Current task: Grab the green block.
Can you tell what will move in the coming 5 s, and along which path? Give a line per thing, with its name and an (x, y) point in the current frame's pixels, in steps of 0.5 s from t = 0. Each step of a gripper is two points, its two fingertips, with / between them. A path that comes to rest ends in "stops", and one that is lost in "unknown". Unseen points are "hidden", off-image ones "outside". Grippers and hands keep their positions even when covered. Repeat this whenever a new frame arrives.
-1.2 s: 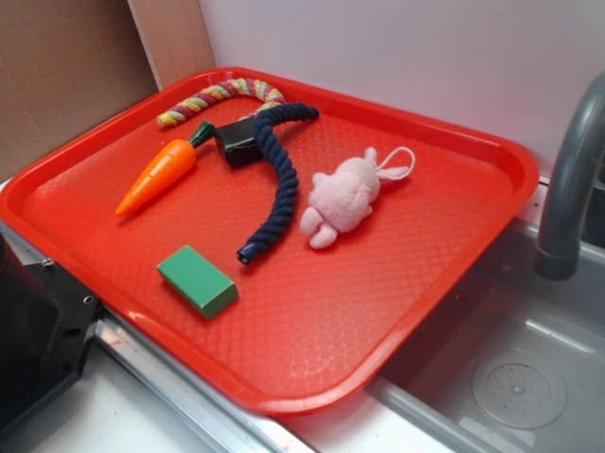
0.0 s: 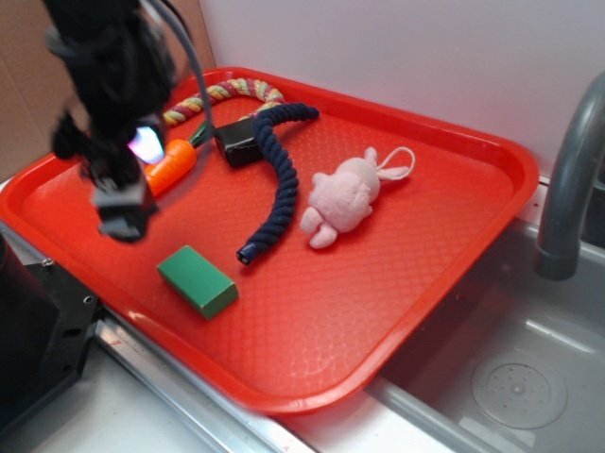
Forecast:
green block: (197, 281) (195, 285) (195, 288) (195, 288) (218, 277) (243, 265) (254, 265) (265, 264) (187, 214) (78, 66) (53, 8)
navy blue rope: (280, 173) (280, 173) (280, 173) (280, 173) (284, 172) (288, 172) (291, 171) stops
robot's right gripper: (154, 155)/(143, 209) (243, 227)/(213, 287) (217, 236)/(183, 298) (201, 249)/(163, 310) (203, 249)/(170, 305) (255, 239)/(225, 293) (266, 247)/(234, 301) (277, 263)/(248, 309) (192, 214)/(172, 254) (57, 66)/(66, 80) outside

